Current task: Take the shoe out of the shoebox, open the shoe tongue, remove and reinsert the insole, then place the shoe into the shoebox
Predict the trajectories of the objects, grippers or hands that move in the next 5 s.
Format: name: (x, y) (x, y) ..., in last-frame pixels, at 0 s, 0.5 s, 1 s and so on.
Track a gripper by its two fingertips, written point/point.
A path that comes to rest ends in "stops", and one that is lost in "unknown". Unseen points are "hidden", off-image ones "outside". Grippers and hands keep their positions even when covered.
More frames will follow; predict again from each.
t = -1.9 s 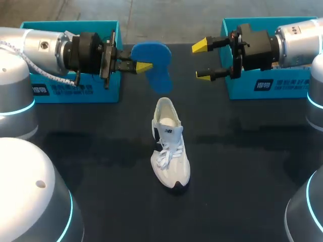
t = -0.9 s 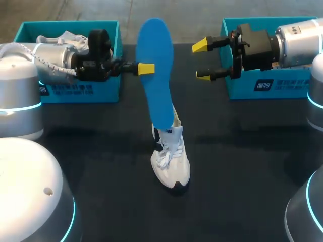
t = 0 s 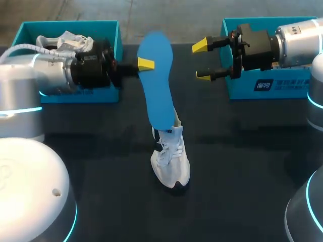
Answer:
black and blue insole: (157, 79) (158, 84) (158, 86) (159, 87) (160, 87) stops
robot's left gripper: (154, 66)/(154, 65) (156, 70)/(155, 69) (156, 72)/(155, 70) (156, 73)/(156, 71) (156, 70)/(156, 68) stops
robot's right gripper: (193, 51)/(196, 74) (191, 51)/(197, 72) (186, 41)/(200, 63) (173, 35)/(197, 53) (156, 35)/(187, 46) (149, 40)/(184, 44) (141, 47)/(178, 45) (135, 52)/(172, 48) (135, 52)/(172, 48) (135, 51)/(172, 47) (143, 44)/(180, 46)

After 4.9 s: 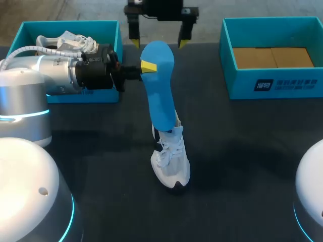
black and blue insole: (159, 85) (158, 85) (156, 84) (155, 84) (155, 83) (154, 83) (154, 80) (154, 74) (153, 67) (152, 63) (150, 63)
robot's left gripper: (156, 69)/(156, 68) (155, 70)/(155, 69) (154, 69)/(154, 68) (153, 69)/(152, 68) (152, 69)/(152, 67) (152, 67)/(152, 66) (153, 68)/(152, 67) (153, 67)/(153, 67) (151, 64)/(151, 65) (151, 64)/(151, 65) (148, 64)/(148, 66)
robot's right gripper: (140, 46)/(177, 46) (156, 43)/(192, 46) (168, 43)/(200, 53) (175, 48)/(200, 61) (178, 53)/(194, 70) (182, 61)/(191, 81) (183, 66)/(189, 86) stops

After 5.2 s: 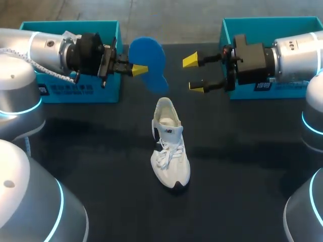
black and blue insole: (149, 64) (149, 69) (150, 69) (153, 67) (155, 68) (156, 69) (160, 69) (161, 68) (161, 68) (163, 68) (164, 62)
robot's left gripper: (148, 66)/(148, 67) (148, 69)/(147, 71) (148, 68)/(148, 70) (153, 66)/(153, 67) (153, 70)/(153, 71) (155, 70)/(155, 71) (160, 69)/(160, 71) (160, 68)/(160, 69) (160, 67)/(160, 69) (159, 67)/(159, 75) (145, 62)/(146, 81)
robot's right gripper: (183, 65)/(189, 85) (183, 65)/(189, 85) (183, 66)/(189, 85) (183, 66)/(189, 85) (183, 66)/(189, 85) (172, 66)/(179, 86) (159, 71)/(165, 85) (155, 75)/(159, 85) (157, 78)/(159, 83) (158, 80)/(159, 80) (162, 76)/(162, 77)

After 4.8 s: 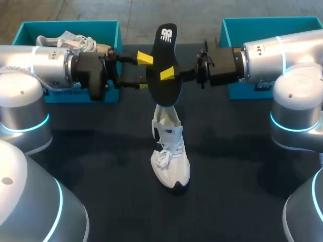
black and blue insole: (164, 67) (163, 55) (155, 45) (150, 40) (150, 40) (150, 40) (153, 41) (156, 43) (153, 49) (152, 59) (152, 63)
robot's left gripper: (152, 62)/(153, 80) (136, 62)/(136, 81) (130, 65)/(126, 80) (130, 65)/(125, 80) (130, 65)/(125, 80) (130, 64)/(125, 80) (133, 66)/(124, 88) (135, 70)/(123, 94) (132, 86)/(119, 109) (130, 86)/(118, 109) (132, 86)/(120, 110)
robot's right gripper: (161, 78)/(161, 78) (161, 71)/(161, 71) (153, 62)/(153, 62) (148, 58)/(148, 58) (149, 58)/(149, 58) (149, 58)/(149, 58) (152, 60)/(152, 60) (157, 64)/(157, 64) (154, 71)/(154, 71) (154, 83)/(154, 82) (153, 83)/(153, 83)

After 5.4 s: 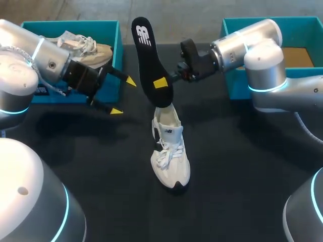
black and blue insole: (152, 64) (158, 72) (161, 78) (163, 81) (163, 85) (163, 88) (163, 93) (164, 99) stops
robot's left gripper: (134, 87)/(123, 110) (134, 89)/(123, 112) (136, 88)/(125, 112) (138, 85)/(128, 109) (140, 82)/(128, 105) (139, 83)/(127, 106) (138, 84)/(126, 108) (138, 85)/(126, 108) (140, 85)/(128, 108) (140, 86)/(128, 109) (137, 86)/(126, 109)
robot's right gripper: (154, 85)/(154, 85) (159, 93)/(158, 92) (161, 98)/(161, 98) (162, 101)/(161, 101) (162, 102)/(162, 102) (161, 105)/(161, 105) (162, 113)/(162, 113) (163, 119)/(163, 119) (165, 122)/(165, 122) (165, 120)/(165, 120) (163, 119)/(163, 118)

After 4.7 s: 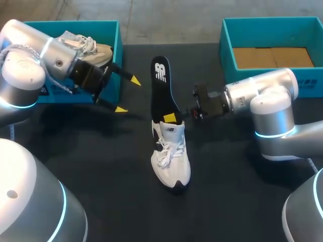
black and blue insole: (165, 100) (163, 100) (163, 100) (164, 101) (164, 107) (165, 110) (166, 112) (166, 117) (166, 120) (166, 123) (167, 126)
robot's right gripper: (164, 119)/(164, 119) (162, 119)/(162, 117) (159, 113)/(160, 111) (162, 109)/(162, 109) (162, 117)/(162, 117) (161, 120)/(161, 119) (161, 113)/(162, 111) (161, 117)/(162, 117) (162, 125)/(162, 125) (162, 117)/(162, 115) (162, 116)/(162, 116)

